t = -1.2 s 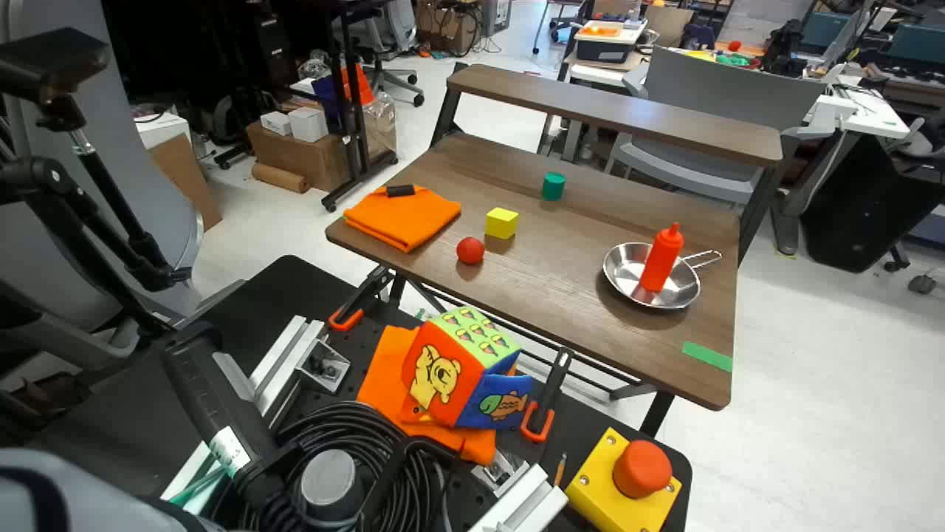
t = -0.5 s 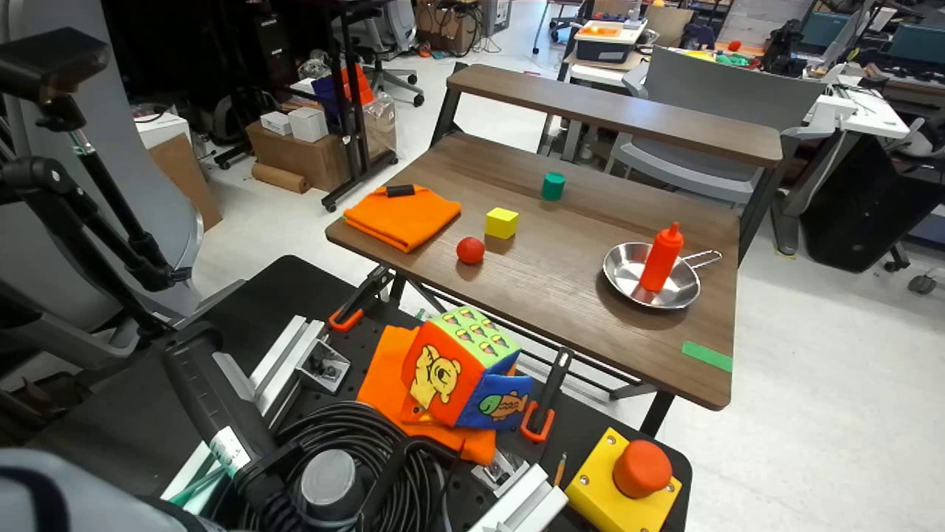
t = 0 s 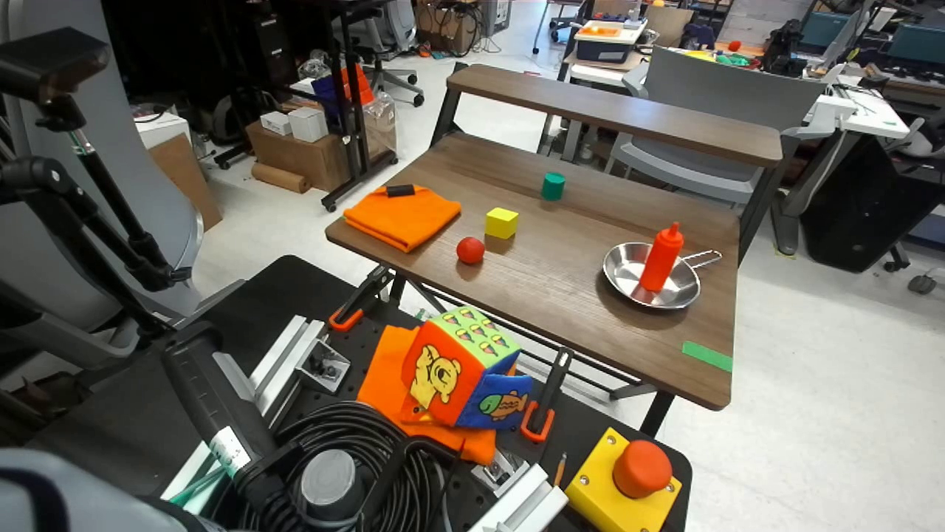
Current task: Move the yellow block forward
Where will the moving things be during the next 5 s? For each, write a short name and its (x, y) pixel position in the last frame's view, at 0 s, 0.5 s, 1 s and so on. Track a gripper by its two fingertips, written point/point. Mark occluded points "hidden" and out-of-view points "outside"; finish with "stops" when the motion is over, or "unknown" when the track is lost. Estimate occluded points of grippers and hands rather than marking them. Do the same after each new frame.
yellow block: (502, 223) (502, 223) (502, 223) (502, 223) (502, 223) (502, 223) (500, 222) (502, 191) (505, 136) (498, 142) (489, 158)
gripper: outside (515, 52)/(449, 30) (538, 121)/(485, 107) (525, 156)/(482, 141) (522, 192)/(482, 179) (521, 215)/(482, 203) (516, 227)/(488, 218) (513, 199)/(498, 192) (517, 134)/(504, 125) (496, 165)/(485, 156) (493, 172)/(477, 160)

